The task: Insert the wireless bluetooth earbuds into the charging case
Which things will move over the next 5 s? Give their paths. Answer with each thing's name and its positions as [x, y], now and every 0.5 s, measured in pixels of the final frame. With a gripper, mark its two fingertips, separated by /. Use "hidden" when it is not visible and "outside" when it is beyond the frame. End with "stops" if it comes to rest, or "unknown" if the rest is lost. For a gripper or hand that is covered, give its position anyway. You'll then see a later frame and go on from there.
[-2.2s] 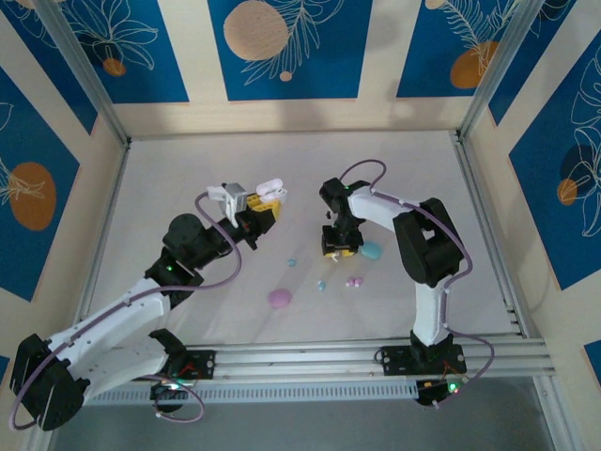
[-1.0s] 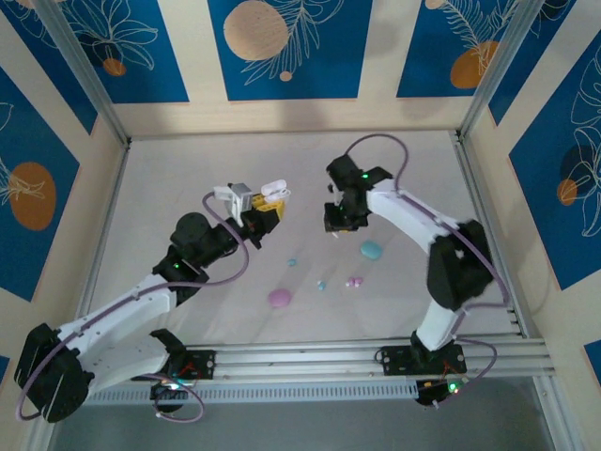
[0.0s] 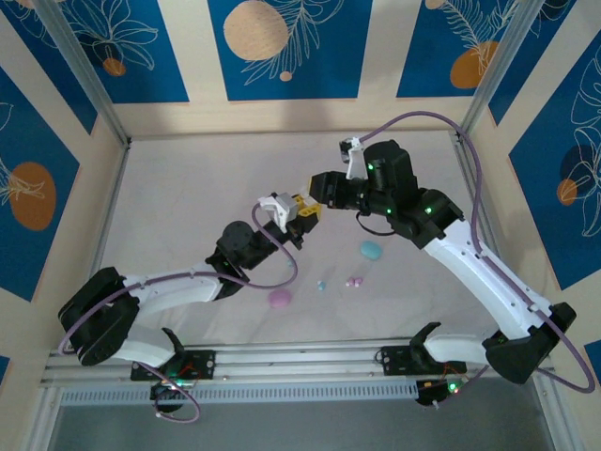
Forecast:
white charging case: [311, 195] [308, 193] [307, 191] [307, 191] [307, 191] [307, 191] [315, 200] [320, 206] [320, 209] [323, 201] [311, 216]
robot's left gripper: [315, 199]/[320, 203] [315, 196]/[320, 200] [314, 195]/[319, 199] [314, 195]/[319, 199] [314, 194]/[319, 198] [314, 194]/[319, 199] [317, 204]/[321, 209] [320, 210]/[323, 215] [320, 210]/[324, 216] [322, 204]/[327, 209] [308, 219]/[312, 219]
robot's right gripper: [309, 185]/[316, 185] [305, 190]/[312, 191] [303, 191]/[312, 190] [304, 191]/[313, 190] [305, 190]/[316, 189] [305, 187]/[318, 186] [322, 171]/[335, 172] [314, 189]/[329, 188] [321, 196]/[335, 195] [342, 192]/[358, 193] [374, 195]/[390, 199]

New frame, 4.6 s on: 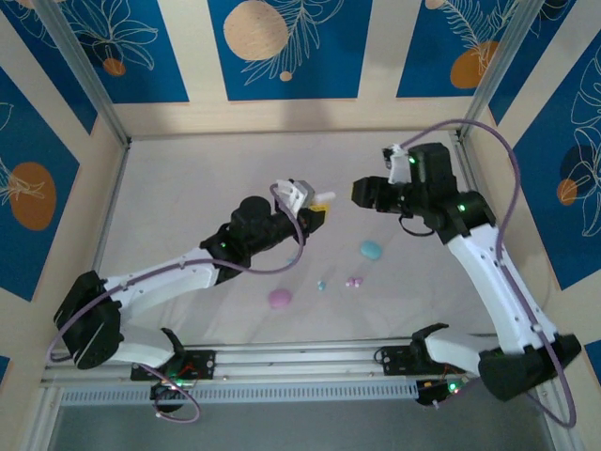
white charging case: [324, 199] [308, 220] [303, 222] [298, 224] stops
robot's left gripper: [322, 201]/[326, 205] [309, 223]/[314, 222] [310, 223]/[314, 222] [294, 226]/[305, 222] [281, 221]/[297, 218] [264, 209]/[281, 207] [257, 207]/[274, 205] [257, 205]/[274, 204] [257, 205]/[274, 204] [261, 207]/[277, 206] [263, 209]/[279, 208]
robot's right gripper: [353, 191]/[369, 192] [374, 195]/[389, 199] [369, 198]/[384, 203] [354, 209]/[370, 215] [364, 225]/[380, 233] [361, 231]/[378, 238] [356, 243]/[373, 248] [354, 251]/[374, 252] [357, 259]/[374, 258] [354, 257]/[367, 256] [352, 255]/[366, 254]

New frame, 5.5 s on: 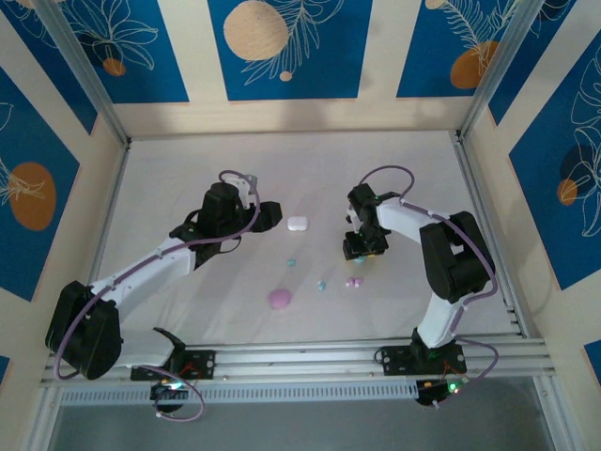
blue charging case: [362, 254] [339, 229] [327, 211] [325, 212] [328, 215] [331, 207] [332, 204] [332, 201] [331, 200] [333, 199] [328, 198]
robot's left gripper: [263, 209]/[279, 208] [272, 211]/[287, 209] [308, 205]/[321, 207] [324, 209]/[332, 211] [324, 209]/[328, 207] [327, 201]/[329, 198] [327, 197]/[329, 194] [327, 195]/[329, 193] [327, 195]/[329, 193] [325, 198]/[331, 192] [303, 189]/[315, 212]
robot's right gripper: [351, 258]/[366, 255] [337, 242]/[348, 237] [321, 222]/[329, 211] [320, 224]/[327, 213] [332, 223]/[342, 205] [330, 219]/[339, 198] [330, 214]/[338, 194] [330, 211]/[339, 191] [329, 209]/[336, 192] [330, 207]/[335, 194] [332, 206]/[332, 195]

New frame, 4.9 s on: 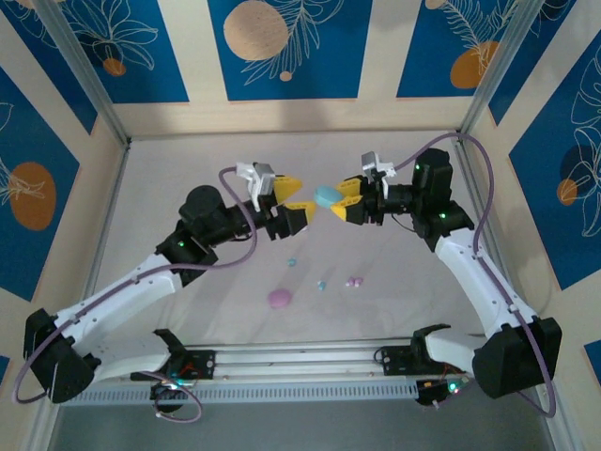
blue charging case: [329, 197] [324, 203] [324, 205] [325, 205] [327, 203] [325, 201] [323, 198] [322, 197] [318, 194] [315, 191] [313, 189]
robot's left gripper: [302, 185]/[315, 204] [318, 202]/[324, 224] [319, 201]/[324, 221] [323, 201]/[326, 217] [325, 202]/[327, 214] [324, 201]/[326, 212] [323, 202]/[325, 213] [320, 199]/[324, 210] [315, 196]/[319, 207] [313, 189]/[318, 200] [312, 185]/[317, 198]
robot's right gripper: [332, 205]/[332, 194] [328, 210]/[326, 200] [329, 212]/[327, 201] [330, 215]/[327, 203] [331, 214]/[328, 199] [333, 207]/[331, 191] [332, 191]/[334, 178] [333, 180]/[339, 170] [340, 169]/[348, 162] [326, 175]/[330, 181] [316, 185]/[317, 193]

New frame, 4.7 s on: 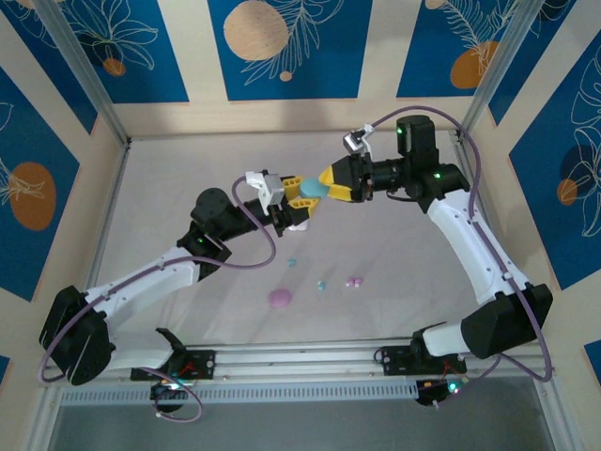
robot's right gripper: [320, 181]/[322, 189] [315, 186]/[315, 191] [315, 185]/[315, 190] [316, 184]/[315, 188] [316, 185]/[315, 190] [316, 183]/[315, 188] [316, 185]/[316, 191] [329, 179]/[332, 182] [325, 201]/[333, 185] [327, 190]/[336, 176] [328, 174]/[338, 168]

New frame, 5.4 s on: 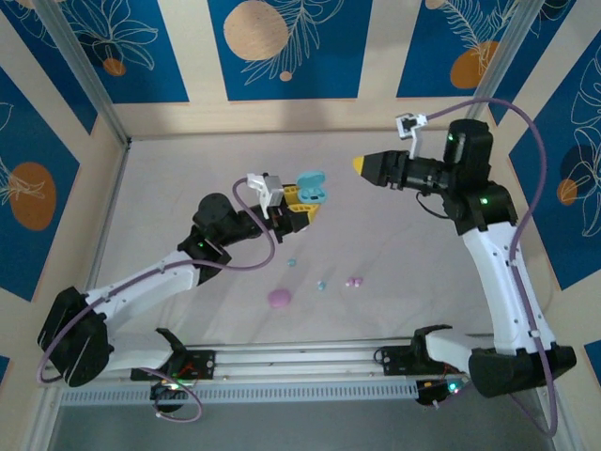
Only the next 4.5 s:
blue charging case: [312, 189] [300, 190] [287, 190] stops
robot's left gripper: [313, 194]/[317, 205] [298, 197]/[304, 207] [284, 195]/[291, 205] stops
robot's right gripper: [354, 162]/[363, 160] [329, 239]/[337, 243] [295, 249]/[303, 251] [275, 252]/[285, 248] [278, 255]/[286, 251] [278, 260]/[287, 255] [283, 263]/[291, 258] [287, 268]/[296, 263] stops

